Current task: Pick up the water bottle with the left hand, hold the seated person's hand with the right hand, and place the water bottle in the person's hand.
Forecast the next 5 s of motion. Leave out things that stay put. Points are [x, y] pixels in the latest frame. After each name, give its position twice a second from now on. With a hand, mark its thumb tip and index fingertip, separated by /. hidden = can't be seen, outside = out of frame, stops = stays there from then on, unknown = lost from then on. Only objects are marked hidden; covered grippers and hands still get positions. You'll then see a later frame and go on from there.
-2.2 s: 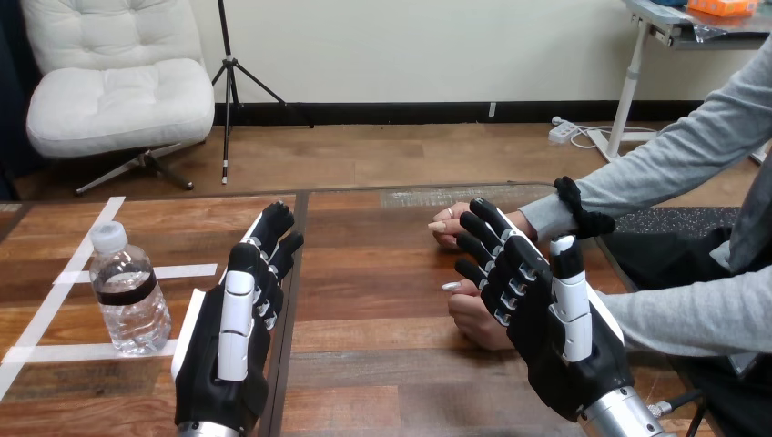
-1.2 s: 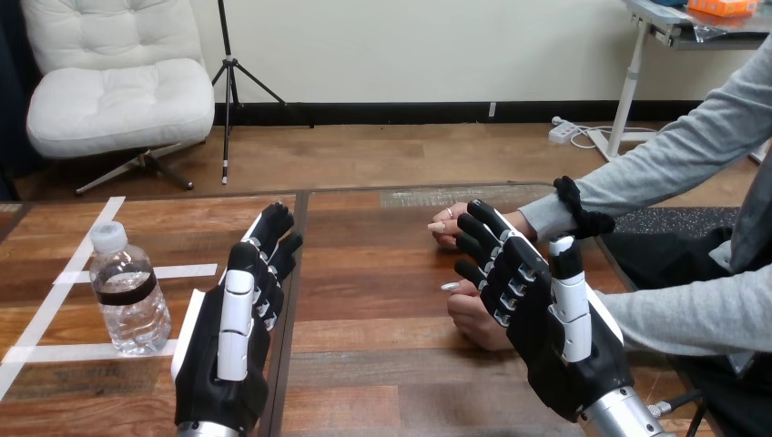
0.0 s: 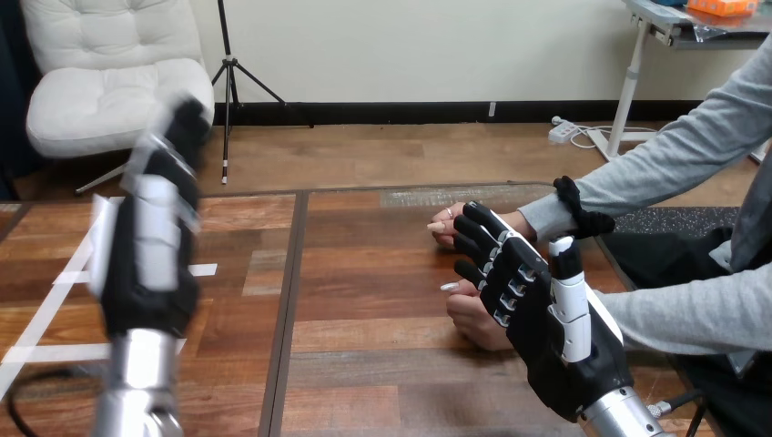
left robot hand: [160, 152]/[188, 99] [84, 122]/[109, 53] [35, 129]/[58, 65] [13, 144]/[30, 79] [3, 155]/[8, 98] [2, 168]/[0, 127] [17, 177]/[0, 156] [62, 206]/[0, 177] [115, 234]/[3, 187] [155, 254]/[19, 188] [168, 267]/[30, 195]

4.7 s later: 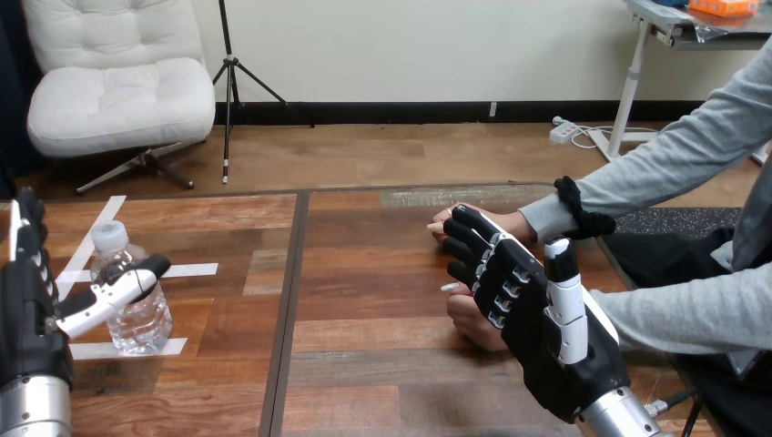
left robot hand: [165, 262]/[25, 191] [169, 271]/[33, 198] [180, 291]/[51, 216] [186, 308]/[63, 238] [189, 311]/[69, 246] [189, 300]/[68, 246] [186, 292]/[63, 247] [181, 288]/[55, 248] [179, 285]/[52, 250] [178, 282]/[51, 252] [182, 274]/[56, 251]

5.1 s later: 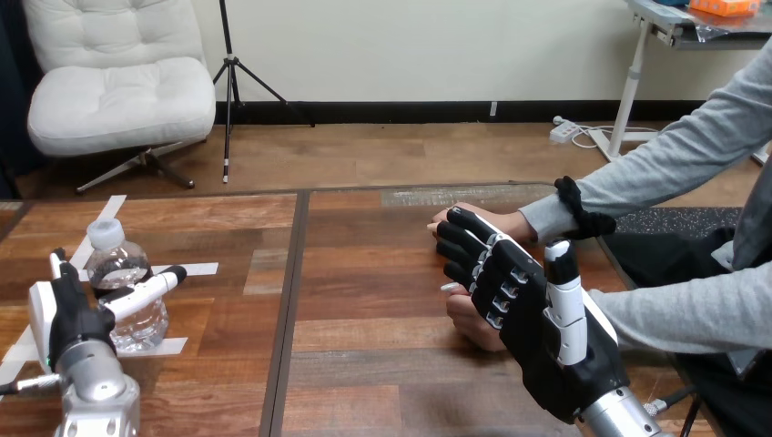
clear plastic water bottle: [124, 290] [125, 287] [132, 283] [130, 281] [125, 280] [122, 279] [128, 281] [131, 282] [131, 282] [133, 279] [138, 272]
left robot hand: [183, 272]/[58, 251] [191, 266]/[70, 251] [190, 260]/[87, 249] [181, 256]/[83, 251] [170, 255]/[82, 250] [160, 254]/[92, 245] [166, 251]/[105, 249] [168, 250]/[111, 249] [169, 249]/[112, 248] [172, 248]/[115, 244] [179, 242]/[121, 233]

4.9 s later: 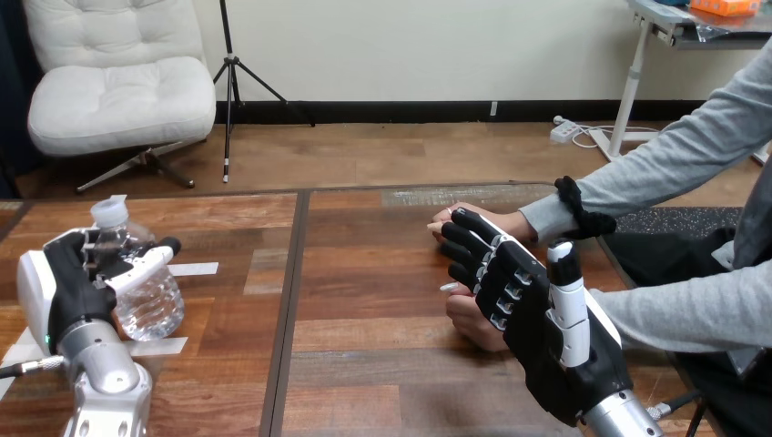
clear plastic water bottle: [136, 273] [144, 267] [152, 269] [159, 277] [166, 285] [179, 274] [183, 255] [186, 249] [187, 246] [189, 236] [189, 230]
left robot hand: [177, 243]/[119, 234] [188, 240]/[127, 227] [197, 245]/[134, 228] [205, 254]/[139, 235] [214, 263]/[145, 241] [226, 252]/[156, 229] [233, 233]/[160, 210] [234, 226]/[162, 203] [237, 223]/[163, 199] [240, 216]/[165, 189] [240, 210]/[164, 183]
right robot hand: [560, 245]/[455, 211] [559, 246]/[454, 211] [548, 254]/[455, 220] [530, 267]/[457, 234] [513, 280]/[460, 249] [532, 258]/[497, 225] [540, 233]/[516, 190] [545, 221]/[530, 173] [536, 235]/[533, 179] [514, 276]/[520, 209] [505, 300]/[509, 228]

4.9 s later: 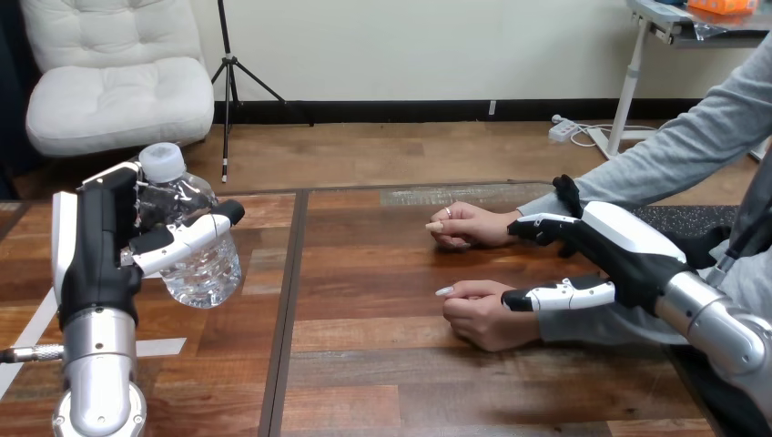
clear plastic water bottle: [189, 229] [188, 234] [188, 243] [186, 247] [186, 245] [184, 247] stops
left robot hand: [240, 209]/[164, 182] [239, 215]/[163, 187] [239, 222]/[163, 196] [236, 226]/[160, 200] [236, 224]/[159, 198] [234, 226]/[157, 200] stops
right robot hand: [504, 298]/[508, 227] [510, 308]/[511, 231] [517, 317]/[513, 235] [532, 328]/[527, 245] [544, 338]/[537, 255] [555, 345]/[545, 262] [563, 350]/[552, 267] [569, 353]/[556, 270] [574, 357]/[561, 272] [578, 362]/[566, 273] [580, 363]/[568, 274]
human hand (with silver thumbnail) on the right: [438, 292]/[452, 304] [437, 293]/[451, 305] [435, 293]/[451, 307] [432, 296]/[449, 308] [431, 297]/[448, 309] [431, 297]/[448, 309] [432, 298]/[448, 309] [431, 299]/[448, 310] [430, 301]/[447, 312] stops

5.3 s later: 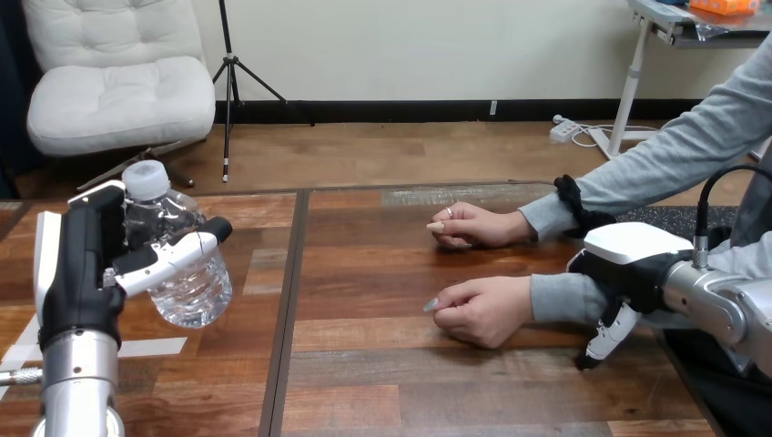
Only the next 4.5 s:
right robot hand: [579, 363]/[568, 274] [582, 357]/[568, 272] [586, 351]/[567, 270] [583, 344]/[566, 266] [579, 335]/[565, 265] [575, 331]/[564, 264] [572, 326]/[562, 260] [562, 322]/[560, 257] [548, 320]/[558, 256] [539, 319]/[557, 255]
human hand (with silver thumbnail) on the right: [426, 308]/[444, 316] [425, 309]/[443, 317] [424, 310]/[442, 317] [422, 308]/[439, 316] [418, 301]/[434, 313] [415, 295]/[429, 309] [414, 288]/[423, 305] [412, 282]/[414, 299] [410, 277]/[405, 292] [409, 274]/[399, 287]

